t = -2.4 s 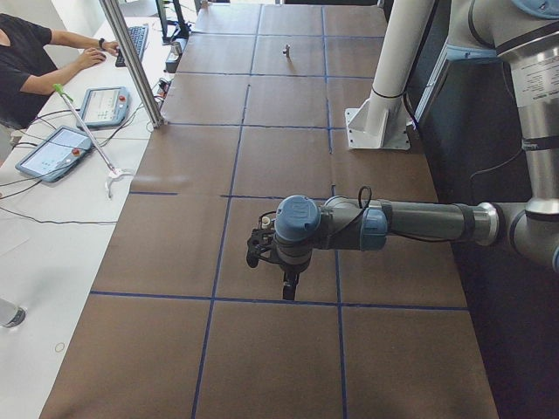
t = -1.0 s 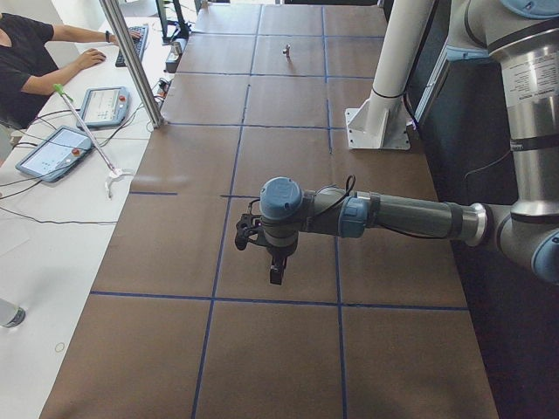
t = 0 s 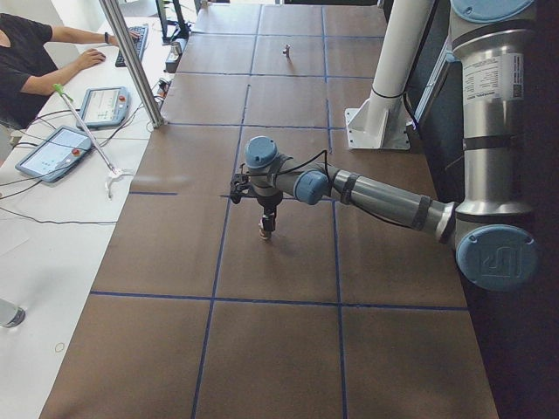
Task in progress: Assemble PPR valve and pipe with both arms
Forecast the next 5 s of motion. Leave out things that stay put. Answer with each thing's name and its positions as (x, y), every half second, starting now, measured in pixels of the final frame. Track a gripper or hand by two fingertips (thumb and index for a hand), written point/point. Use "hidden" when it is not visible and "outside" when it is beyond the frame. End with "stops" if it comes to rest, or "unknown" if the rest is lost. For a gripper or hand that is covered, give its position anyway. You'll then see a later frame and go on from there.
white and brass PPR valve: (266, 229) (266, 229) (266, 229) (266, 229) (266, 229) (267, 199) (268, 165) (269, 135) (272, 130) (275, 124) (277, 119)
hand on the left: (94, 52)/(105, 54) (94, 52)/(105, 54) (93, 51)/(103, 53) (84, 50)/(93, 53) (70, 55)/(78, 59) outside outside outside outside outside outside
hand on the right: (128, 43)/(140, 37) (124, 42)/(134, 36) (110, 44)/(118, 38) (79, 52)/(87, 49) (68, 59)/(75, 58) outside outside outside outside outside outside
robot's left gripper: (272, 230)/(276, 205) (264, 228)/(267, 206) (261, 231)/(264, 209) (264, 233)/(267, 212) (266, 231)/(268, 216) (266, 223)/(267, 215) (256, 185)/(257, 177) (272, 133)/(273, 126) (274, 116)/(274, 110) (277, 116)/(277, 111) (279, 117)/(279, 112)

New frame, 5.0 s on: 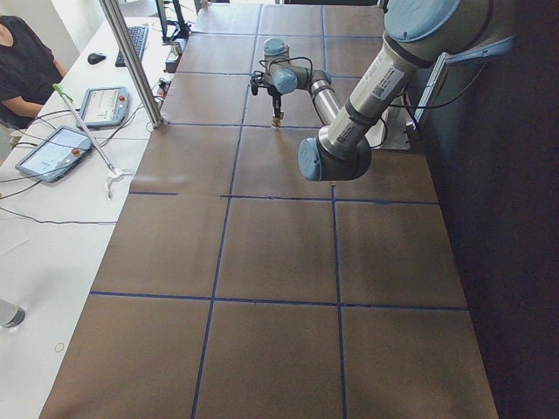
robot's left gripper: (279, 117)/(278, 112) (280, 117)/(280, 112) (281, 117)/(280, 111) (281, 118)/(280, 105) (282, 111)/(282, 96) (280, 114)/(280, 98) (279, 119)/(279, 102) (279, 119)/(279, 101) stops
robot's right gripper: (293, 2)/outside (293, 2)/outside (293, 2)/outside (293, 3)/outside (294, 9)/(292, 4) (291, 27)/(290, 21) (292, 42)/(289, 34) (292, 48)/(289, 40) (290, 52)/(287, 44) stops

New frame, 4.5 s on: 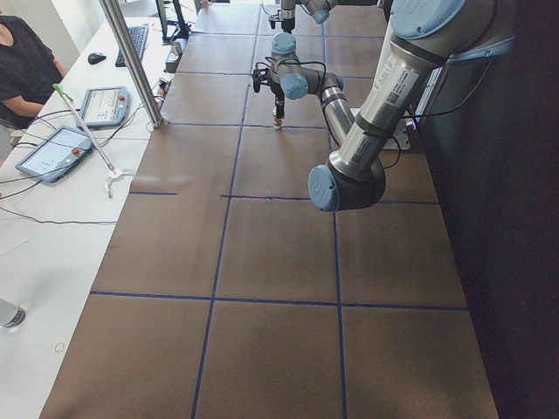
robot's left gripper: (279, 118)/(279, 100) (280, 115)/(279, 98) (282, 120)/(281, 101) (284, 137)/(284, 118) (286, 148)/(286, 130) stops
robot's right gripper: (290, 52)/(288, 47) (288, 51)/(287, 48) (279, 52)/(279, 50) (278, 68)/(279, 66) (276, 88)/(278, 85) (277, 98)/(280, 95) (278, 101)/(281, 98) stops

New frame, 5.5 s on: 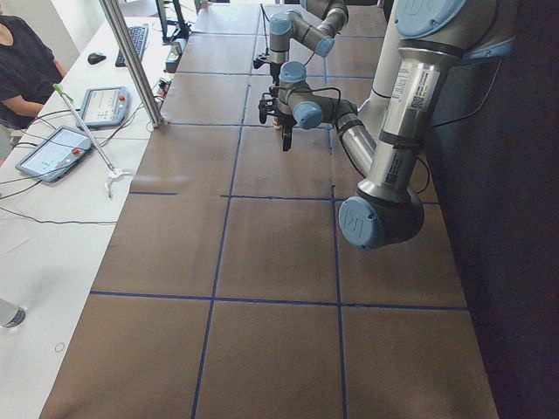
robot's left gripper: (286, 150)/(286, 132) (286, 150)/(286, 132) (286, 150)/(286, 132) (286, 150)/(286, 132) (286, 150)/(286, 132) (287, 156)/(286, 138) (285, 171)/(288, 154) (280, 192)/(286, 173) (277, 221)/(288, 199) (271, 276)/(281, 248) (280, 281)/(286, 251)
robot's right gripper: (277, 103)/(279, 100) (277, 104)/(280, 101) (277, 104)/(280, 101) (275, 105)/(282, 97) (274, 101)/(282, 92) (278, 68)/(285, 61) (276, 38)/(279, 29) (274, 9)/(275, 1) outside outside outside

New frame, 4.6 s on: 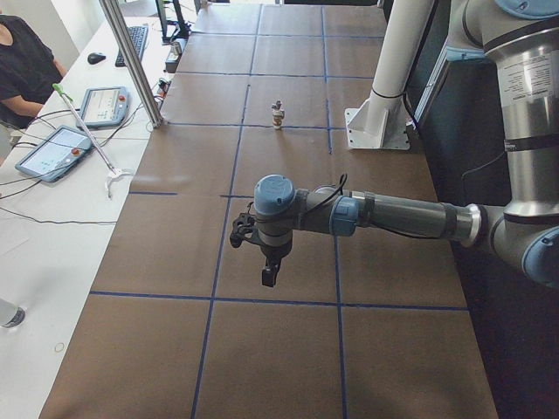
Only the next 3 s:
robot's left gripper: (273, 282)/(282, 253) (279, 281)/(285, 250) (275, 279)/(280, 249) (281, 284)/(286, 254) (282, 289)/(286, 259) (277, 292)/(282, 262) (268, 291)/(274, 261)

